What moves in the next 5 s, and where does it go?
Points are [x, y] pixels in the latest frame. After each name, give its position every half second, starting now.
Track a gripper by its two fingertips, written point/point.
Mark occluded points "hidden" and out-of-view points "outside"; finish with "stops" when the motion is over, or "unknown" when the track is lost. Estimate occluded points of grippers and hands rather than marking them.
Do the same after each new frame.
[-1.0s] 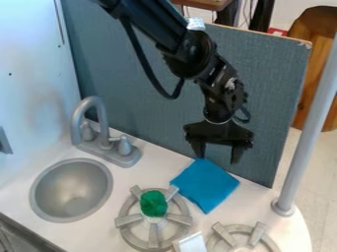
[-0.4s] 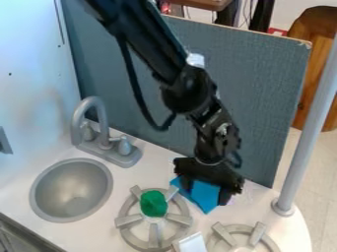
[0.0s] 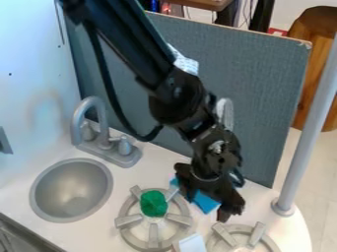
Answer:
brown and white toy milk carton: [190, 250] [190, 250] [190, 250] [190, 250] [189, 250] [187, 250] [183, 245] [197, 221] [197, 187] [177, 167] [163, 159]
black robot gripper: [189, 201]/[221, 221] [181, 206]/[206, 231] [177, 209]/[199, 236] [174, 220]/[193, 248] [170, 231]/[191, 250] [170, 239]/[191, 250] [168, 233]/[186, 250] [182, 206]/[201, 228] [182, 174]/[206, 190] [162, 156]/[186, 169] [149, 149]/[172, 159]

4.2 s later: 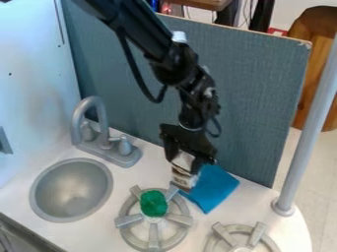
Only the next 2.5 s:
brown and white toy milk carton: [185, 172] [171, 164] [158, 156] [144, 148] [141, 149] [141, 152]
black robot gripper: [170, 160]/[194, 174] [157, 153]/[180, 165] [144, 146]/[166, 155] [131, 139]/[152, 146] [126, 140]/[146, 146] [123, 142]/[142, 147]

